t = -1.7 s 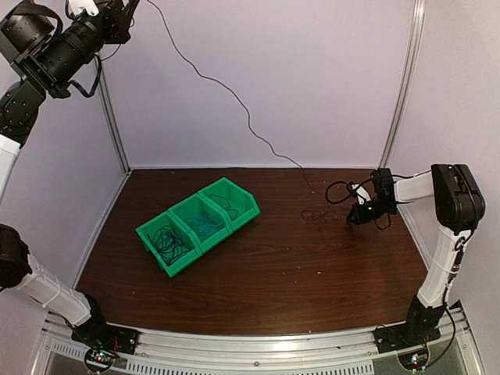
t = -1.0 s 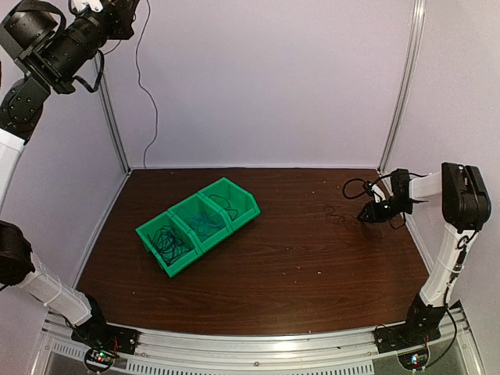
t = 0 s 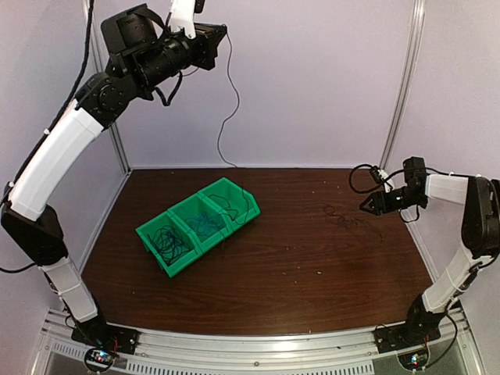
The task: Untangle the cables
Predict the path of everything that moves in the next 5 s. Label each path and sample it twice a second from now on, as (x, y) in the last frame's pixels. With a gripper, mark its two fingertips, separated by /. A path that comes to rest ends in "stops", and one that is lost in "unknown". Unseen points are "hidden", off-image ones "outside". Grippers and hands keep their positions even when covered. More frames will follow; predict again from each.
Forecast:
thin black cable: (228, 162) (243, 152) (254, 147) (237, 181) (237, 200) (242, 210) stops
robot's left gripper: (224, 30)/(224, 30) (210, 34)/(210, 34) (214, 38)/(214, 38) (202, 88)/(202, 88) (219, 139)/(219, 139) (234, 176)/(234, 176) (245, 188)/(245, 188) (233, 199)/(236, 200) (223, 171)/(234, 175) (257, 209)/(265, 220) (253, 215)/(259, 226)
robot's right gripper: (360, 207)/(369, 206) (359, 210)/(368, 208) (358, 212)/(367, 210) (357, 216)/(366, 214) (357, 216)/(365, 215) (356, 219)/(364, 218) (355, 222)/(364, 221) (354, 225)/(363, 224) stops

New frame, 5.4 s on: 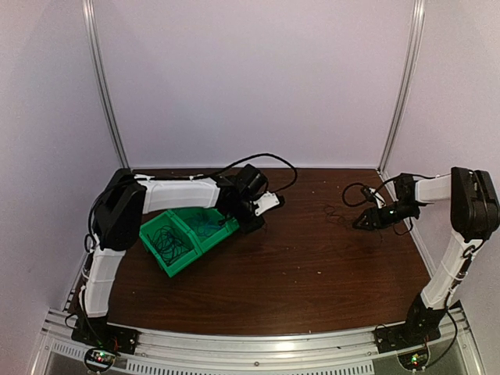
thin black cable: (243, 212) (239, 209) (233, 195) (234, 179) (236, 172) (237, 164) (236, 158) (235, 161) (233, 180) (232, 195) (231, 202)
robot's left gripper: (256, 221)/(259, 228) (255, 215)/(255, 215) (226, 160)/(226, 160) (226, 145)/(226, 145) (227, 127)/(227, 127) (230, 120)/(230, 120) (219, 104)/(219, 104) (228, 120)/(228, 120) (229, 144)/(229, 144) (230, 167)/(230, 167) (231, 188)/(231, 188)

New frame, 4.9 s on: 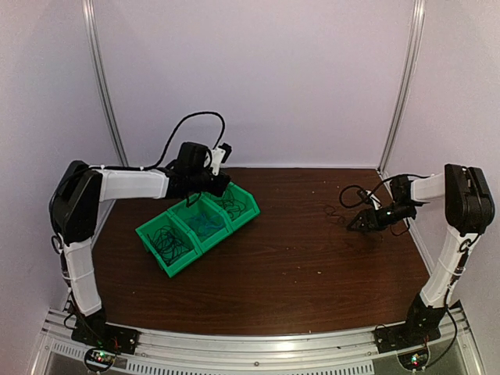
thin dark brown cable: (346, 220) (346, 220) (346, 220) (346, 220) (346, 220) (346, 220) (346, 220) (346, 220) (317, 173) (312, 185) (299, 200)
robot's left gripper: (229, 181)/(229, 181) (232, 192)/(232, 192) (228, 191)/(228, 191) (228, 192)/(228, 192) (218, 187)/(227, 188) (217, 153)/(228, 156) (249, 178)/(258, 184) (253, 179)/(262, 185) (267, 186)/(276, 194) (284, 190)/(292, 200) (279, 211)/(287, 218)
robot's right gripper: (349, 228)/(360, 228) (349, 229)/(360, 228) (349, 229)/(360, 229) (349, 229)/(360, 229) (352, 221)/(363, 220) (366, 199)/(383, 191) (370, 227)/(382, 221) (371, 229)/(371, 229) (343, 160)/(343, 160) (328, 161)/(328, 161) (327, 159)/(327, 159)

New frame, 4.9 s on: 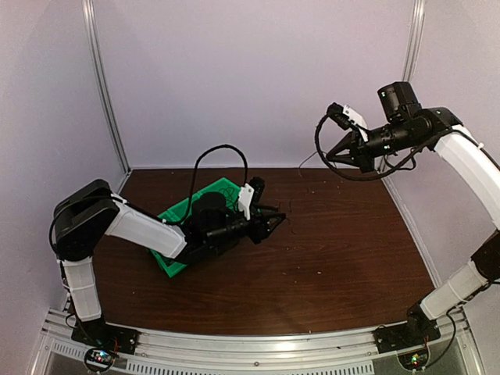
thin dark brown cable: (298, 195) (301, 235) (300, 232) (301, 230) (301, 228) (299, 225) (286, 217) (267, 206) (273, 196) (275, 185) (249, 157)
robot's left gripper: (278, 210)/(285, 216) (276, 221)/(285, 225) (289, 245)/(297, 248) (291, 251)/(297, 252) (286, 244)/(293, 244) (283, 241)/(283, 241) (247, 232)/(247, 232) (228, 192)/(228, 192) (247, 186)/(247, 186) (244, 155)/(244, 155) (229, 117)/(229, 117)
robot's right gripper: (328, 159)/(328, 159) (322, 197)/(322, 197) (324, 195)/(324, 195) (324, 193)/(324, 193) (324, 193)/(324, 192) (328, 189)/(329, 189) (380, 174)/(380, 174) (368, 186)/(369, 186) (352, 186)/(353, 186) (329, 206)/(333, 202) (343, 220)/(350, 215)

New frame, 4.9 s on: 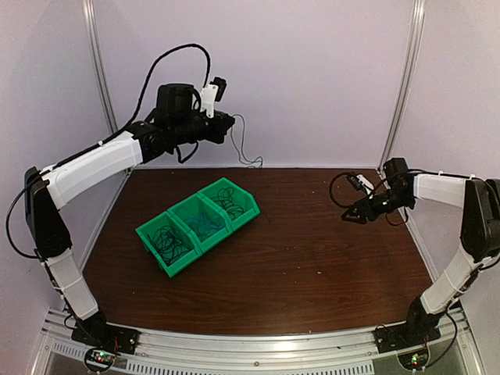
thin dark brown cable: (252, 162) (237, 139) (232, 132) (233, 125) (229, 111) (230, 120) (227, 136) (225, 153) (223, 175) (221, 189) (217, 193)
robot's left gripper: (233, 121)/(233, 121) (216, 93)/(216, 93) (212, 80)/(212, 80) (203, 64)/(203, 64) (206, 54)/(206, 54) (208, 63)/(208, 63) (211, 89)/(211, 89) (203, 106)/(203, 106) (199, 125)/(199, 125) (202, 150)/(202, 150) (176, 160)/(176, 160)

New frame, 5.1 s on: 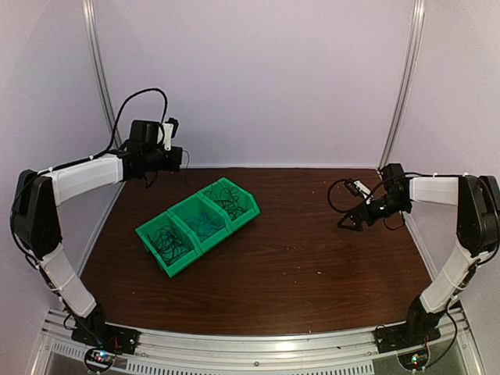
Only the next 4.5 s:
thin dark brown cable: (216, 194) (225, 197) (231, 202) (233, 204) (232, 203) hidden hidden hidden hidden (231, 205)
robot's left gripper: (181, 157)/(181, 157) (206, 167)/(206, 167) (222, 181)/(222, 181) (227, 193)/(227, 193) (217, 182)/(225, 183) (248, 186)/(257, 191) (252, 212)/(260, 219) (253, 214)/(259, 219) (253, 213)/(253, 213) (238, 190)/(238, 190)

